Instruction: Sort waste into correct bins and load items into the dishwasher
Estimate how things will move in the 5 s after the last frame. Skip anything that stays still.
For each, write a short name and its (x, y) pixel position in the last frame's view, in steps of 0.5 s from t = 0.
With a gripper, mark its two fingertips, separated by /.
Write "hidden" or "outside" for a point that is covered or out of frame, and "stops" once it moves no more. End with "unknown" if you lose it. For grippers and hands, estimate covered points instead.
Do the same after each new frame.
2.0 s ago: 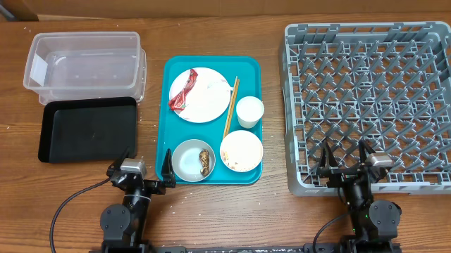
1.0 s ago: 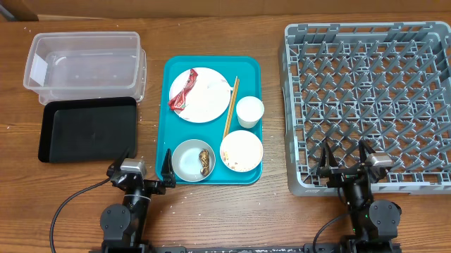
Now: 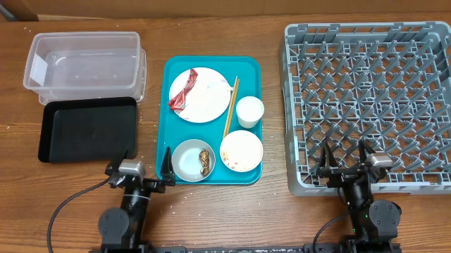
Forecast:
red wrapper: (183, 91) (183, 91) (183, 91) (184, 92) (185, 95) (186, 98) (153, 80) (87, 39) hidden hidden (68, 73)
white napkin: (206, 97) (206, 97) (206, 97) (206, 97) (207, 98) (208, 98) (174, 75) (105, 33) (110, 63) (111, 69) (111, 69)
robot's left gripper: (131, 145)/(168, 148) (111, 120)/(157, 128) (131, 50)/(171, 62) (173, 59)/(201, 72) (182, 83)/(207, 96) (202, 97)/(208, 101) (182, 66)/(182, 66) (85, 28)/(90, 27) (86, 39)/(116, 30) (155, 42)/(180, 41) (222, 87)/(245, 96)
robot's right gripper: (324, 142)/(359, 140) (330, 143)/(368, 136) (338, 123)/(379, 120) (325, 123)/(363, 125) (320, 124)/(356, 127) stops

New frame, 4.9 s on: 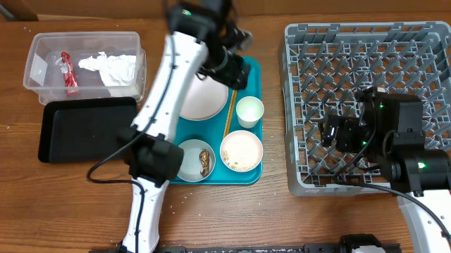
white cup: (249, 112) (249, 112) (251, 100) (252, 88) (267, 72) (282, 68) (283, 69) (284, 69) (294, 76) (314, 105) (319, 149)
robot's left gripper: (221, 78)/(245, 88) (229, 102)/(244, 107) (235, 110)/(236, 110) (234, 87)/(234, 87) (259, 70)/(259, 70) (275, 72)/(275, 71) (276, 72)/(276, 72) (276, 72)/(277, 72) (260, 69)/(263, 61) (200, 48)/(205, 43) (182, 54)/(198, 54)
robot's right gripper: (320, 123)/(356, 127) (319, 125)/(356, 128) (317, 124)/(353, 127) (298, 105)/(324, 107) (287, 103)/(307, 94) (281, 86)/(295, 71) (282, 83)/(290, 67) (285, 81)/(291, 69) (301, 80)/(306, 72) (318, 109)/(333, 114) (315, 149)/(338, 156)

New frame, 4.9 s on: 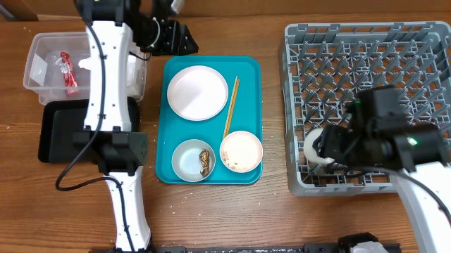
white cup: (319, 145) (319, 161) (315, 165) (311, 169) stops
grey bowl: (193, 160) (193, 160) (193, 160) (193, 160) (193, 160) (193, 160) (192, 161) (187, 150) (154, 122) (120, 108) (114, 101)
robot's left gripper: (183, 51)/(198, 50) (183, 59)/(200, 61) (181, 61)/(198, 63) (170, 51)/(192, 53) (200, 139)/(217, 142) (208, 171)/(215, 173) (209, 174)/(213, 176) (208, 167)/(208, 167) (170, 113)/(171, 113) (111, 99)/(111, 99) (105, 97)/(105, 97)
robot's right gripper: (317, 146)/(339, 154) (314, 154)/(337, 161) (306, 150)/(343, 163) (300, 116)/(337, 127) (310, 114)/(349, 123) stops

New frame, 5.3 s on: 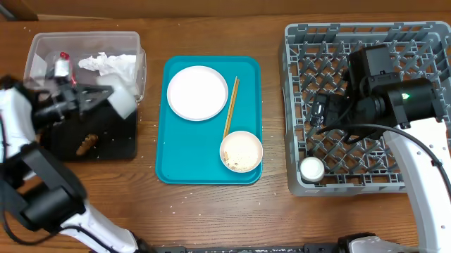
grey bowl: (118, 96) (161, 124) (179, 141) stops
pale pink bowl: (241, 151) (241, 151) (241, 151) (241, 151) (241, 151) (241, 151) (210, 138) (178, 124) (147, 110) (119, 107) (91, 104)
white rice: (240, 154) (240, 154) (240, 154) (240, 154) (240, 154) hidden hidden hidden (144, 112) (119, 122) (94, 131)
robot's left gripper: (116, 88)/(116, 88) (196, 125)/(196, 125) (184, 144)/(203, 148) (231, 133)/(244, 145) (251, 155)/(258, 167) (251, 166)/(255, 173) (252, 167)/(252, 167) (237, 134)/(237, 134) (160, 105)/(160, 105) (122, 116)/(122, 116) (78, 102)/(78, 102)
robot's right gripper: (313, 116)/(352, 125) (313, 116)/(352, 125) (314, 115)/(353, 124) (357, 93)/(397, 112) (358, 98)/(398, 117) stops

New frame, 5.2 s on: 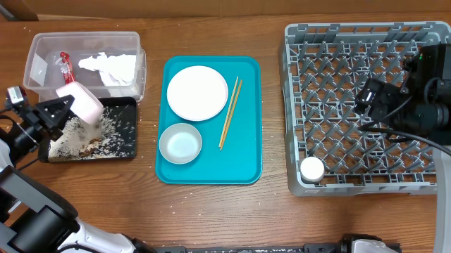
pale pink bowl: (80, 103) (83, 103) (110, 102) (202, 117) (235, 144) (239, 152) (240, 153) (240, 153) (237, 148) (234, 145) (249, 120)
robot's left gripper: (73, 97)/(73, 97) (71, 95)/(71, 95) (105, 91)/(105, 91) (230, 110)/(230, 110) (252, 157)/(252, 157) (248, 159)/(256, 163) (218, 118)/(235, 121) (171, 92)/(195, 90) (117, 88)/(146, 78) (93, 89)/(129, 77) (89, 90)/(126, 78)
robot's right gripper: (357, 99)/(398, 117) (357, 100)/(398, 117) (357, 100)/(398, 117) (357, 100)/(398, 117) (357, 101)/(398, 117) (357, 100)/(398, 117) (325, 95)/(359, 107) (252, 126)/(280, 128) (249, 147)/(266, 148) (255, 146)/(255, 146) (275, 114)/(276, 114)

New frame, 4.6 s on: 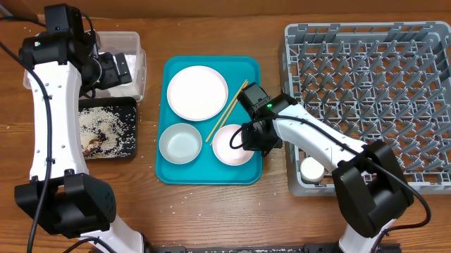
grey bowl: (180, 143) (180, 143) (180, 143) (180, 143) (180, 143) (180, 143) (181, 143) (183, 143) (196, 138) (248, 100) (307, 94)
pale pink bowl: (233, 145) (269, 99) (346, 19) (332, 35) (315, 50) (307, 66) stops
robot's right gripper: (255, 147)/(255, 147) (291, 84)/(292, 84) (356, 31)/(356, 31) (341, 43)/(341, 43) (315, 58)/(328, 53) (280, 69)/(309, 56) (207, 107)/(234, 102) (198, 144)/(213, 143) (213, 147)/(213, 147) (286, 100)/(287, 100) (332, 96)/(332, 96)

